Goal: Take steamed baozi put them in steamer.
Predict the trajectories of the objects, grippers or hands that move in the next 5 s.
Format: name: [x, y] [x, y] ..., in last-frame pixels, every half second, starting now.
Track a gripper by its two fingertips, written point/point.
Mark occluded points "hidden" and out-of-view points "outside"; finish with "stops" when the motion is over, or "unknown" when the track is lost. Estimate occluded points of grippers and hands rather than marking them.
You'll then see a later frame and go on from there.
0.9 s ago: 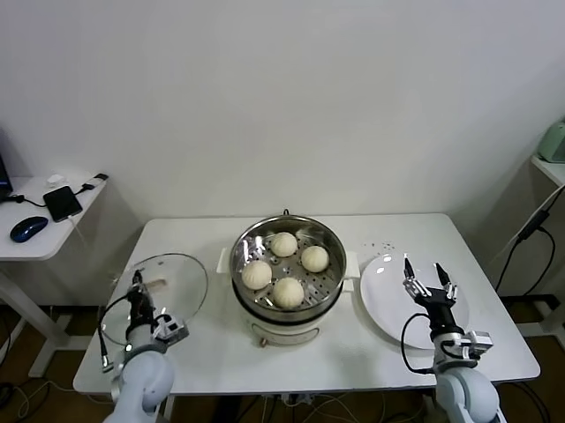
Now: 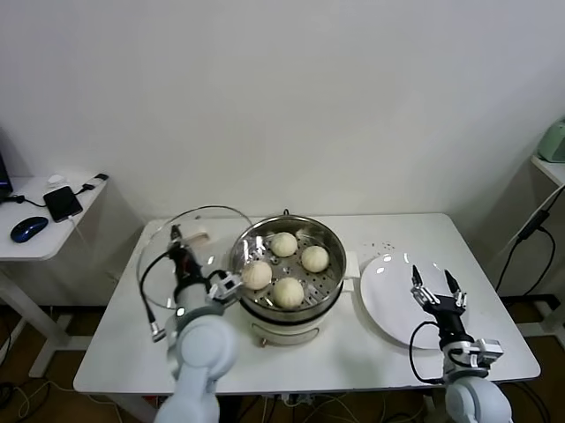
glass lid with white handle: [196, 258] [280, 250] [294, 257] [290, 260] stops
robot's left gripper: [159, 228]/[162, 231] [253, 210]/[255, 213] [279, 220]/[280, 223] [275, 223]/[275, 226] [275, 226]/[276, 229] [274, 229]/[274, 231] [273, 227]/[275, 236] [275, 224]/[283, 248] [244, 228]/[260, 253] [181, 253]/[216, 271] [165, 292]/[206, 298]
robot's right gripper: [450, 271]/[417, 265] [451, 276]/[418, 269] [451, 275]/[418, 269] [451, 275]/[419, 268] [451, 275]/[419, 268] [450, 276]/[418, 269] [450, 276]/[418, 269] [448, 277]/[416, 270] [436, 282]/[404, 276] [413, 297]/[381, 295] [406, 316]/[374, 315]

